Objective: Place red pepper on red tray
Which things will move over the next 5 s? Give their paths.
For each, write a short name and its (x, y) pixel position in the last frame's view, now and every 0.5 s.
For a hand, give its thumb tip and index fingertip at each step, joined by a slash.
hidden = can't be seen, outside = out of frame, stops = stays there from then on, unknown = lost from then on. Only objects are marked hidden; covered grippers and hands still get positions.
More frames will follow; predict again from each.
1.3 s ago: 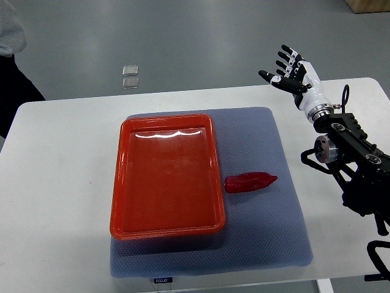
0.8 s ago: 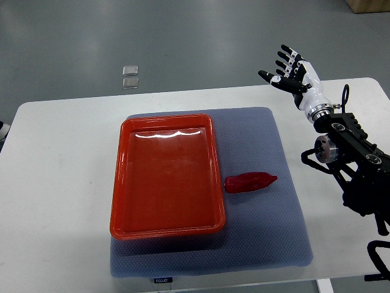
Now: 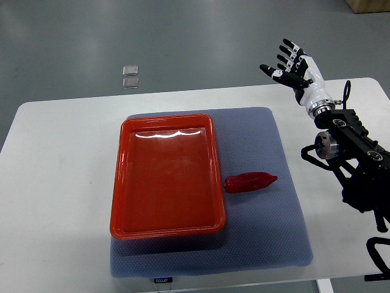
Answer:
red pepper: (249, 183) (249, 183) (249, 183) (249, 183) (249, 183) (249, 183) (250, 183) (251, 184) (242, 172) (214, 140) (184, 151)
white and black robot hand: (261, 67)/(285, 40) (254, 80)/(265, 46) (247, 94)/(246, 52) (242, 119)/(224, 75) (256, 170)/(217, 142) (262, 186)/(221, 163) (260, 186)/(227, 167) (260, 185)/(237, 173) (251, 171)/(234, 163) (226, 140)/(208, 130) (196, 150)/(178, 141)

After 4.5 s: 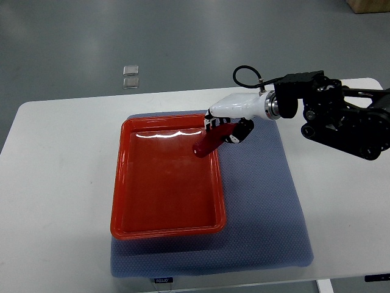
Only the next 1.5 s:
red pepper: (214, 140) (184, 151) (162, 155) (152, 149)
white and black robot hand: (225, 140)/(208, 129) (196, 150)/(178, 141) (180, 149)/(160, 135) (184, 136)/(158, 110)

